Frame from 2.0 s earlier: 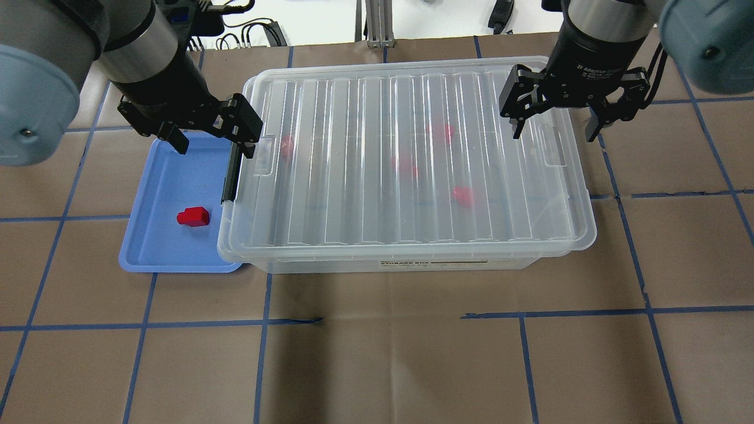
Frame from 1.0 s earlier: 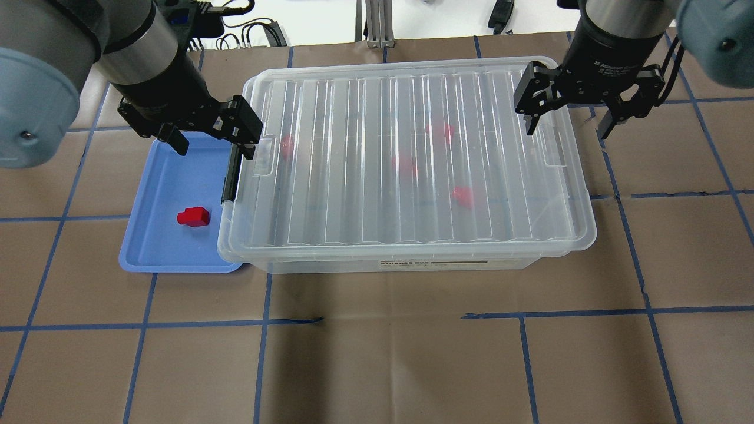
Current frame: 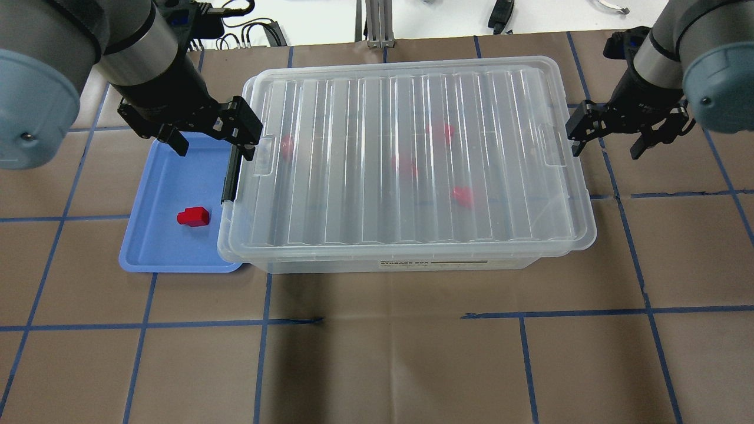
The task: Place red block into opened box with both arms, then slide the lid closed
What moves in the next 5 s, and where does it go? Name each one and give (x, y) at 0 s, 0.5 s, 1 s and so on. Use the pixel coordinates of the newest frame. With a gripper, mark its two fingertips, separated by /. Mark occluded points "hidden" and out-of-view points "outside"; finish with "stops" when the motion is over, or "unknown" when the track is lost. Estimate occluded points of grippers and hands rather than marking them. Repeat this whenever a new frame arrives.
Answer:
clear plastic lid: (409, 157) (409, 157) (439, 155) (470, 154) (508, 155) (538, 155) (544, 155) stops
red block: (193, 217) (193, 217) (193, 217) (193, 217) (193, 217) (193, 217) (193, 217) (193, 217) (187, 205) (177, 186) (166, 167)
robot's left gripper: (189, 151)/(250, 155) (189, 152)/(250, 155) (189, 150)/(249, 155) (167, 138)/(218, 158) (138, 142)/(162, 179) (148, 163)/(147, 204) (177, 185)/(169, 221) (194, 200)/(186, 234) (197, 204)/(191, 231) (184, 198)/(181, 212) (164, 164)/(161, 179)
robot's right gripper: (577, 151)/(631, 154) (569, 171)/(622, 173) (595, 168)/(646, 166) (632, 164)/(685, 161) (673, 167)/(728, 165) (708, 172)/outside (720, 161)/outside (678, 123)/(747, 128) (566, 114)/(637, 125) (526, 125)/(597, 135) (520, 129)/(590, 138)

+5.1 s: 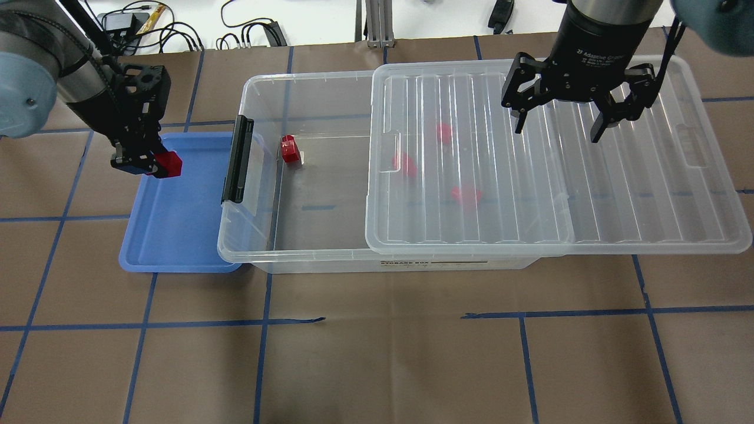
clear plastic lid: (544, 155) (544, 155) (544, 155) (544, 155) (544, 155) (544, 155) (544, 155) (544, 155) (544, 155) (539, 156) (518, 157)
red block: (165, 165) (218, 174) (272, 182) (310, 193) (312, 203) stops
robot's left gripper: (170, 161)/(167, 176) (241, 140)/(242, 155) (296, 158)/(297, 171) (310, 189)/(311, 202) (308, 186)/(310, 209) (288, 145)/(289, 180) (261, 117)/(272, 151) (217, 104)/(254, 134) (154, 105)/(214, 116) (147, 125)/(212, 120) (149, 141)/(214, 137)
robot's right gripper: (520, 130)/(589, 138) (518, 132)/(587, 140) (519, 132)/(587, 140) (519, 132)/(587, 140) (518, 132)/(586, 140) (535, 125)/(604, 132) (636, 114)/(704, 118) (728, 120)/outside (752, 139)/outside (734, 158)/outside (699, 169)/outside

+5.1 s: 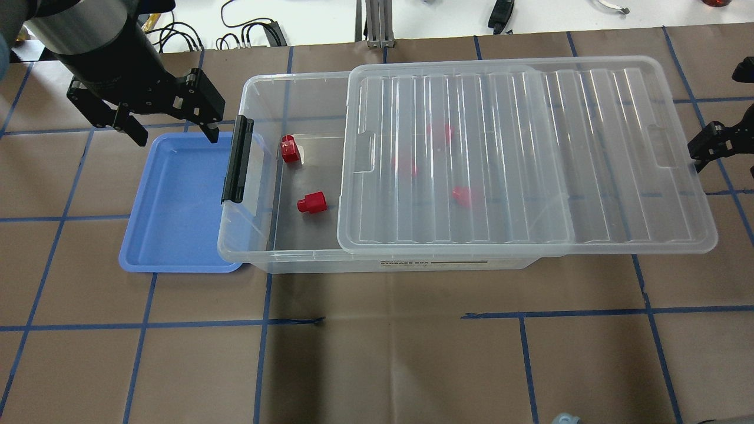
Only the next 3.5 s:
clear plastic lid: (516, 157) (493, 155) (464, 154) (433, 155) (417, 157) stops
robot's right gripper: (696, 170)/(753, 174) (671, 169)/(727, 174) (640, 164)/(695, 170) (608, 163)/(662, 170) (589, 164)/(642, 172) (586, 159)/(640, 166) (584, 110)/(645, 116) (522, 103)/(589, 109)

